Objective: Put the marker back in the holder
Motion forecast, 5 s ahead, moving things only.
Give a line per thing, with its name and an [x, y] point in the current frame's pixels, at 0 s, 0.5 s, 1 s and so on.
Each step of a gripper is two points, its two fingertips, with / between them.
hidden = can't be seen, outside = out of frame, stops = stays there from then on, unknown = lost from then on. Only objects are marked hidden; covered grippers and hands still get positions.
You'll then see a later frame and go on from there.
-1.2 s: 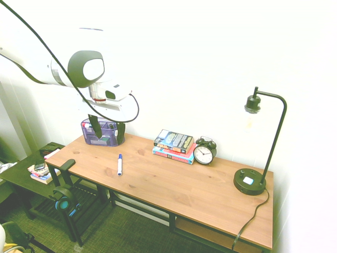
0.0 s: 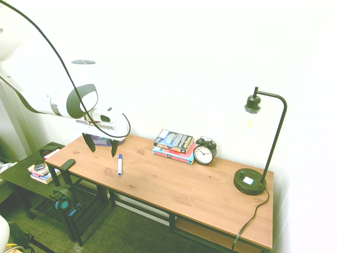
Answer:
white marker with blue cap: [120, 165] [120, 165] [120, 165] [120, 165] [119, 163] [116, 156] [113, 148] [98, 126] [79, 111] [64, 106] [64, 111]
gripper: [114, 155]/[95, 151] [118, 164]/[101, 159] [124, 167]/[107, 162] [126, 172]/[109, 167] [125, 170]/[113, 167] [120, 170]/[115, 168] [116, 158]/[114, 158] [100, 131]/[98, 131] [75, 118]/[74, 117] [61, 102]/[60, 100] [59, 110]/[59, 108]

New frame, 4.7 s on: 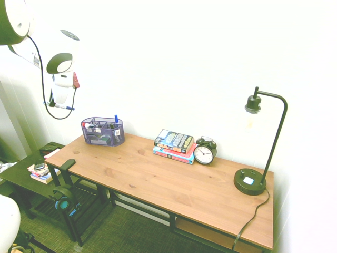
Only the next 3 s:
white marker with blue cap: [59, 106] [68, 115] [71, 118] [74, 120] [79, 120] [86, 120] [92, 119]
gripper: [53, 105]/[53, 103] [63, 113]/[63, 112] [69, 116]/[69, 115] [68, 118]/[68, 117] [76, 115]/[77, 114] [80, 112]/[81, 111] [83, 113]/[84, 108]

